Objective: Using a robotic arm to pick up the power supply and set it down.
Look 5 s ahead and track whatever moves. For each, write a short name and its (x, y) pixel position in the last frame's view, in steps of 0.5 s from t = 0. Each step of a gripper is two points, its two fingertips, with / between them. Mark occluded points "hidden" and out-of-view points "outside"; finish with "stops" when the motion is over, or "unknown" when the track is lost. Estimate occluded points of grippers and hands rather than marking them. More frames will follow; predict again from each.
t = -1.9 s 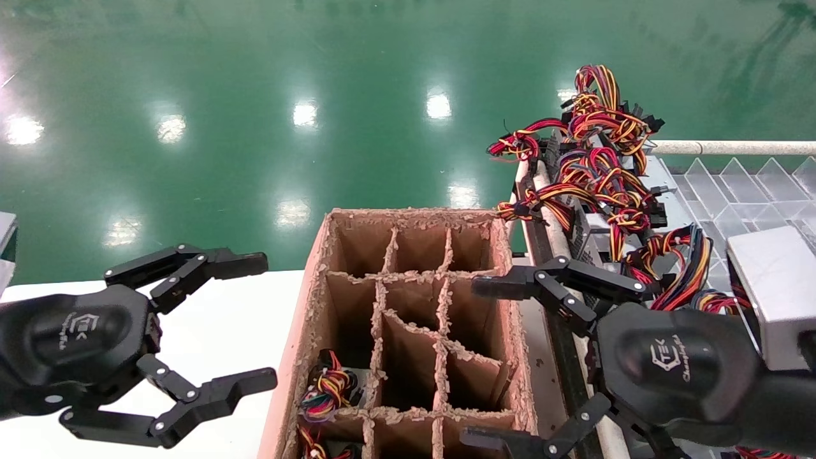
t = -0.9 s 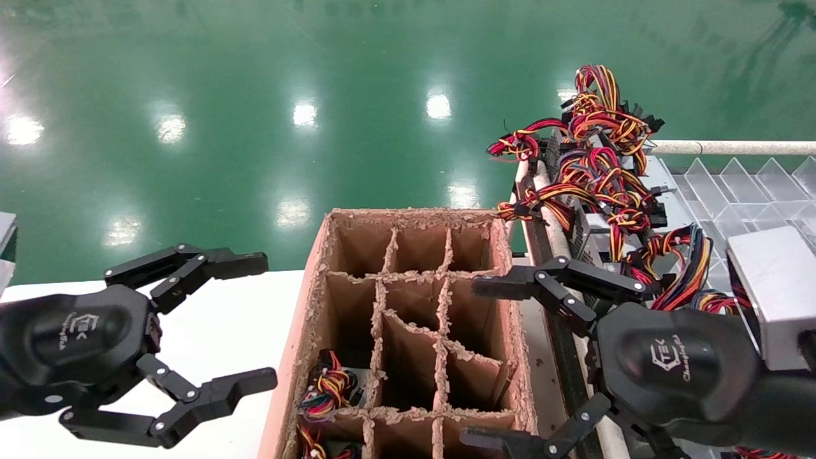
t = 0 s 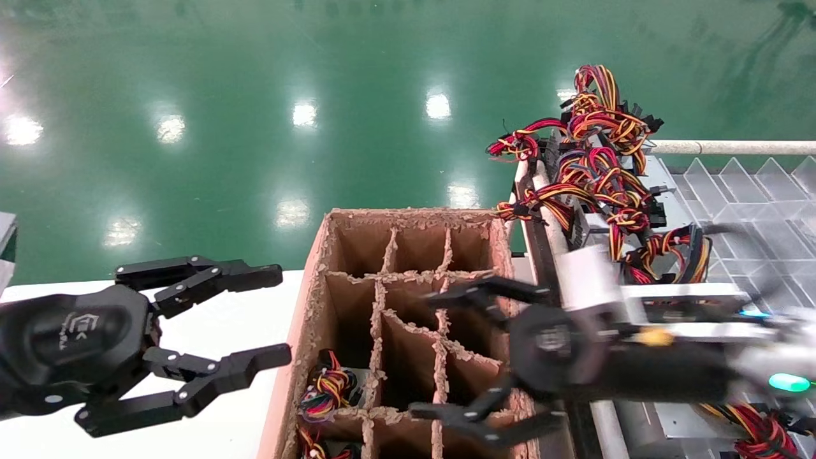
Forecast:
grey power supply with coloured cables: (339, 389) (339, 389) (339, 389) (339, 389) (340, 384) (343, 377) (343, 383) (342, 385) (340, 385) (338, 381) (349, 335)
robot's left gripper: (282, 354)/(276, 269) (291, 327)/(288, 289) (292, 311)/(291, 303) stops
robot's right gripper: (429, 397)/(436, 311) (359, 413)/(361, 331) (320, 440)/(317, 359) (319, 423)/(318, 357) (324, 400)/(325, 362) (328, 389)/(328, 373) (330, 393)/(331, 377) (337, 400)/(338, 369) (336, 393)/(337, 365) (337, 369)/(338, 355) (351, 270)/(352, 259)

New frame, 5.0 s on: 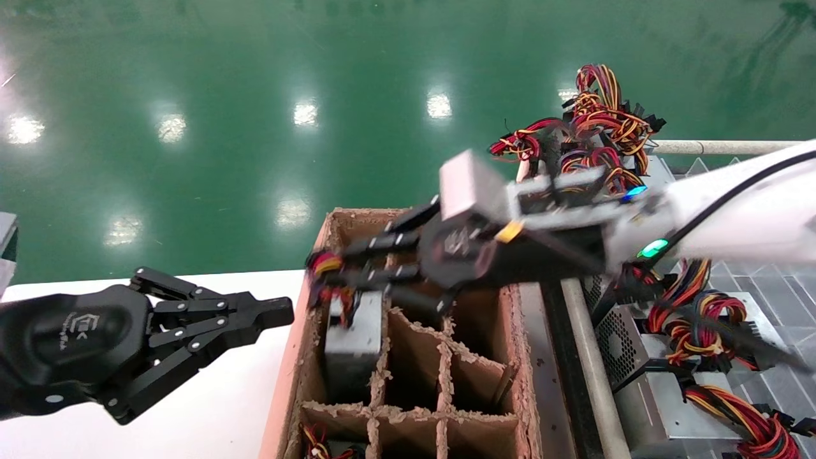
grey power supply with coloured cables: (349, 335) (380, 226) (505, 71) (660, 85) (752, 103) (727, 124) (700, 135) (690, 133) (694, 139) (696, 138) (685, 136)
robot's right gripper: (351, 270)/(352, 259) (419, 112)/(421, 99) outside outside outside (783, 43)/(790, 34) (723, 59)/(729, 51) (686, 74)/(691, 67) (760, 78)/(766, 71) (754, 70)/(760, 64) (726, 70)/(731, 63)

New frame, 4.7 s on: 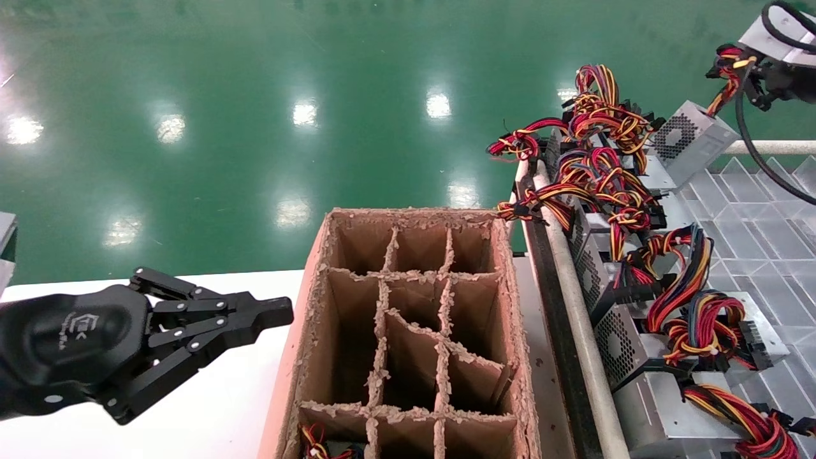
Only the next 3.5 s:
grey power supply with coloured cables: (694, 135) (680, 137) (666, 139) (666, 139) (666, 139) hidden hidden (666, 139)
robot's left gripper: (292, 309)/(292, 304) (292, 309)/(292, 304) (292, 309)/(292, 304) (292, 309)/(292, 304) (292, 309)/(292, 304) (292, 309)/(292, 304) (292, 315)/(291, 298) (288, 339)/(283, 279)
robot's right gripper: (750, 64)/(756, 57) (700, 82)/(705, 75) (668, 94)/(673, 87) (667, 88)/(682, 71) (626, 77)/(660, 48) (569, 107)/(607, 70) (528, 150)/(563, 107) (499, 240)/(523, 177)

